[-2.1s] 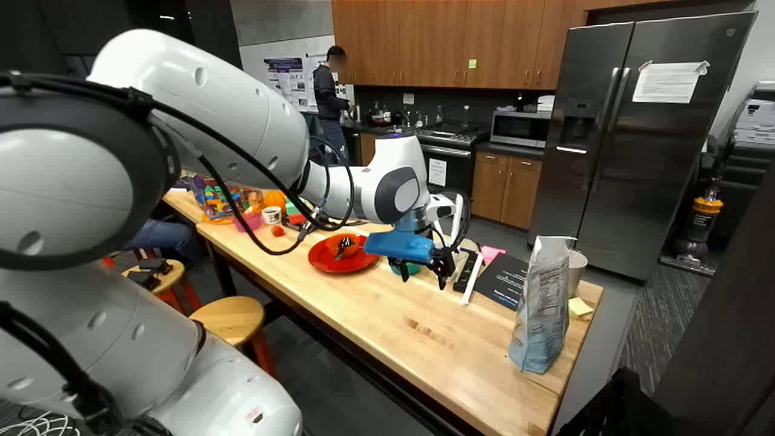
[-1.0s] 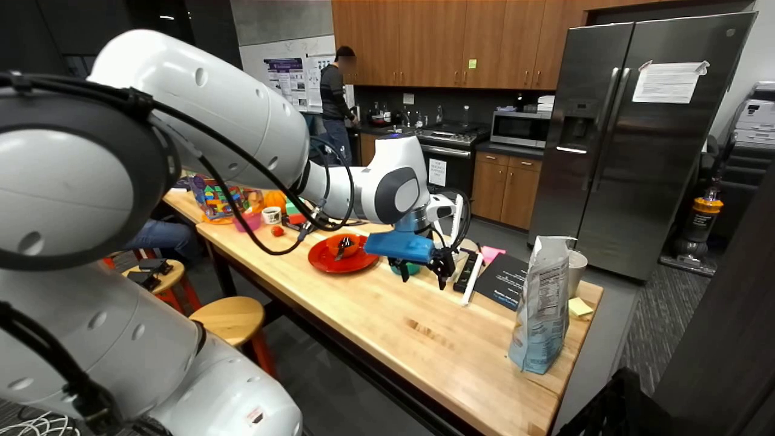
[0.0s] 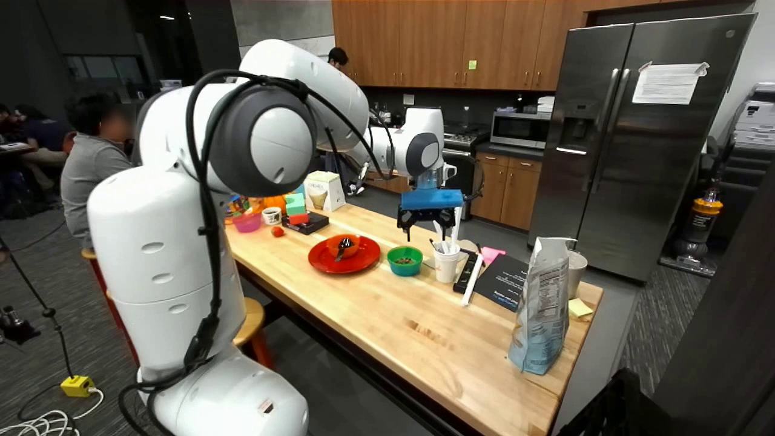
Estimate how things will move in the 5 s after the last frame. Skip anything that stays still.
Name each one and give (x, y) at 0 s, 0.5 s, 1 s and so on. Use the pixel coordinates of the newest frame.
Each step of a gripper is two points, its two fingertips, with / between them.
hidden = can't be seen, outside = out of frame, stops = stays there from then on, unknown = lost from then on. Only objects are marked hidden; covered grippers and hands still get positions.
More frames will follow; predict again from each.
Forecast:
gripper: (442, 240)/(410, 241) (441, 224)/(411, 226) (442, 214)/(413, 219) (448, 212)/(417, 218) (430, 217)/(401, 222) (408, 214)/(384, 219) (396, 213)/(375, 217) (375, 213)/(355, 217) (368, 214)/(348, 218) (366, 225)/(345, 226) (351, 247)/(330, 245)

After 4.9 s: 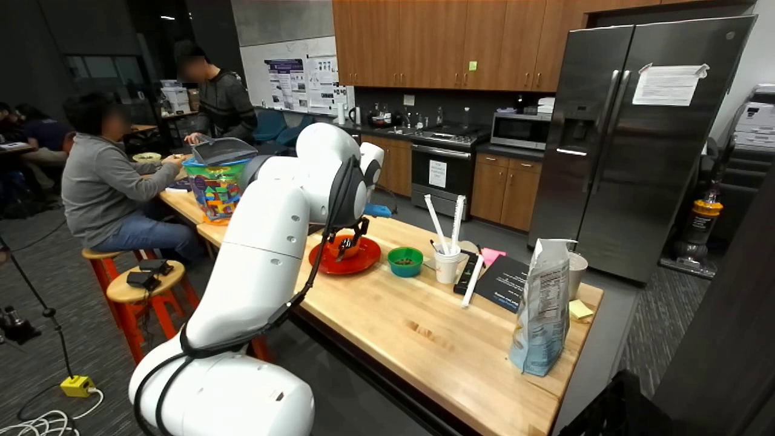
gripper: (352, 245)/(331, 244) (346, 249)/(324, 244) (345, 245)/(322, 239) (347, 248)/(323, 242) (344, 260)/(321, 253) (342, 264)/(319, 258) (341, 263)/(326, 259) (340, 257)/(336, 256) (341, 254)/(340, 254) (346, 251)/(338, 249) (346, 250)/(328, 245)

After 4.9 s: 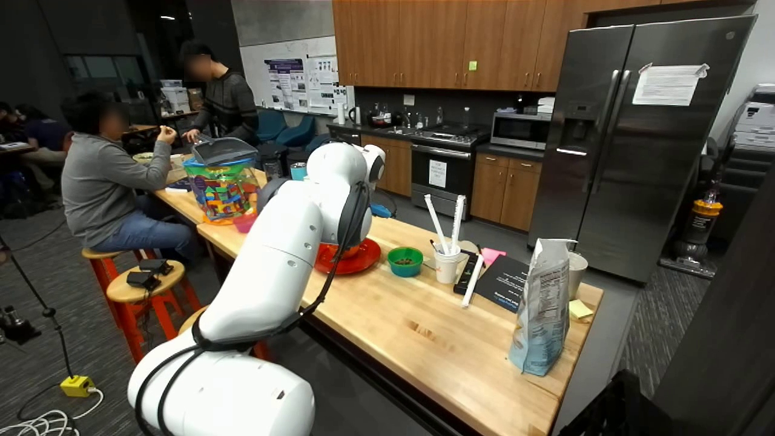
gripper: (346, 250)/(329, 246) (345, 254)/(325, 247) (342, 257)/(323, 249) (352, 258)/(330, 254) (348, 259)/(324, 257) (346, 262)/(322, 260) (343, 266)/(324, 264) (339, 264)/(333, 263) (340, 260)/(339, 260) (341, 260)/(340, 260) (353, 256)/(352, 256)

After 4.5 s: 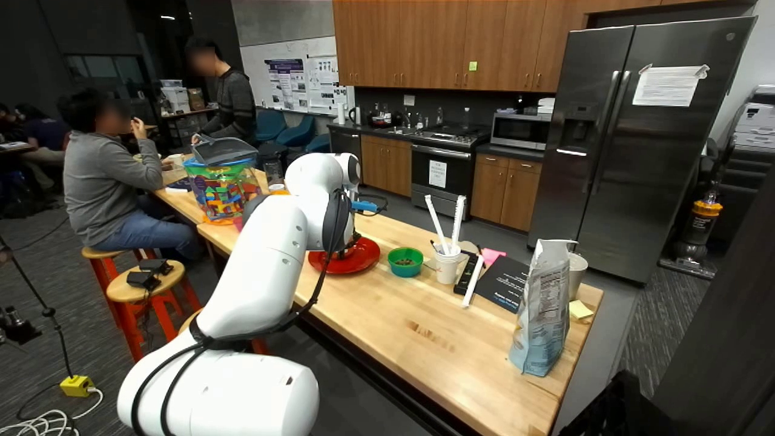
black-handled scoop: (337, 248) (343, 245) (349, 242) (355, 239) (360, 233) (363, 228) (356, 231) (351, 234) (351, 239) (352, 245) hidden
gripper: (341, 260)/(340, 260) (352, 256)/(351, 256) (358, 255)/(357, 255) (362, 254)/(361, 254) (369, 254)/(368, 254) (369, 239)/(368, 239) (352, 241)/(350, 241) (348, 253)/(347, 253) (349, 260)/(348, 260) (358, 262)/(357, 262) (360, 266)/(359, 266)

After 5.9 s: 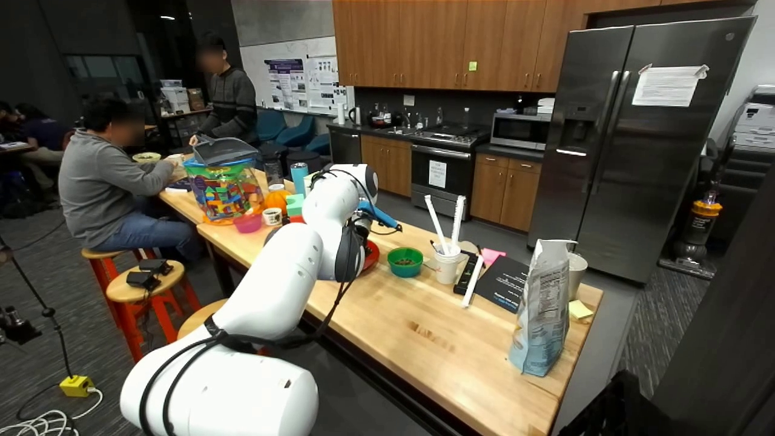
black-handled scoop: hidden hidden hidden hidden hidden (370, 243) (374, 236) (367, 227) (366, 231) (365, 235) (363, 240)
gripper: (350, 270)/(349, 269) (348, 268)/(347, 267) (352, 271)/(351, 270) (360, 264)/(359, 264) (365, 262)/(364, 262) (379, 259)/(378, 259) (387, 248)/(386, 249) (384, 239)/(383, 240) (366, 241)/(365, 241) (369, 249)/(368, 249) (372, 252)/(370, 252)

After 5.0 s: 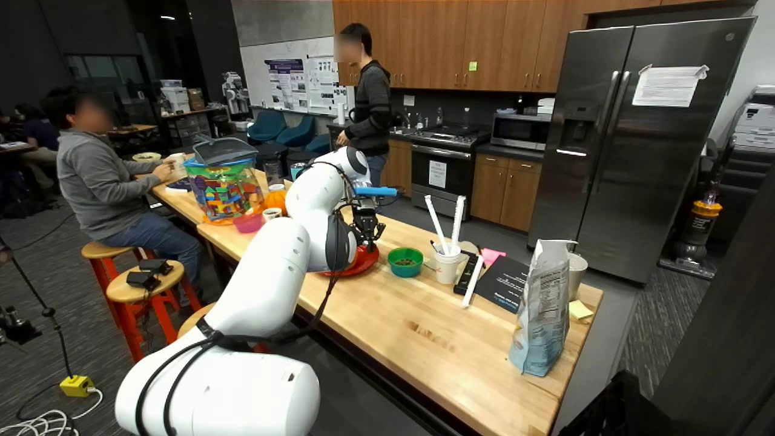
black-handled scoop: (363, 240) (363, 241) (362, 243) (360, 245) (360, 247) (361, 250) (359, 255) hidden hidden hidden hidden
gripper: (372, 252)/(370, 252) (370, 254)/(369, 254) (365, 259)/(364, 259) (368, 260)/(367, 260) (373, 257)/(372, 257) (373, 262)/(371, 262) (369, 269)/(368, 269) (357, 276)/(356, 275) (353, 280)/(352, 280) (357, 283)/(356, 283) (363, 282)/(362, 281)

